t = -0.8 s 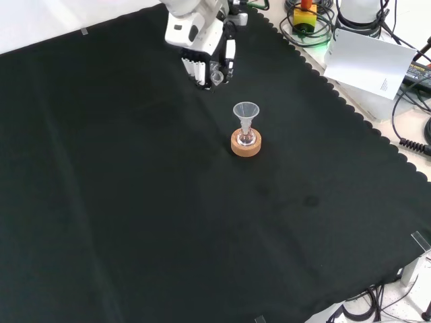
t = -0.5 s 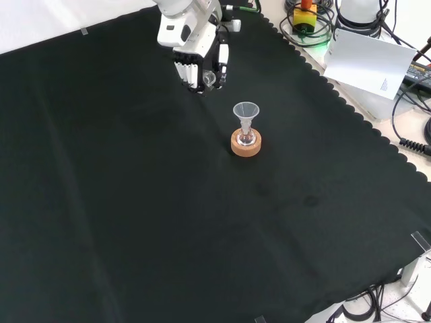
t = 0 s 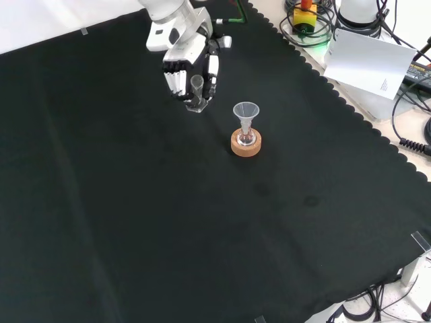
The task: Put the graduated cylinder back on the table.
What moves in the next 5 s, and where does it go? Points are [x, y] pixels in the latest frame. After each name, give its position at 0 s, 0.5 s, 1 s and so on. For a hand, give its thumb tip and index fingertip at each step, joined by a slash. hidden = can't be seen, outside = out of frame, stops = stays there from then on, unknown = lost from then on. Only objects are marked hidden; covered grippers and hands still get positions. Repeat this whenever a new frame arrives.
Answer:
clear graduated cylinder: [197, 94] [184, 104] [174, 116] [166, 127] [163, 129] [161, 130] [160, 131] [160, 133] [159, 132] [157, 131] [155, 131]
white five-fingered robot hand: [207, 98]/[191, 101] [194, 110]/[179, 114] [184, 121]/[169, 126] [176, 133]/[160, 137] [172, 135]/[157, 139] [170, 135]/[155, 139] [169, 136]/[154, 140] [169, 138]/[155, 142] [169, 136]/[153, 139] [167, 128]/[143, 131] [163, 119]/[132, 122]

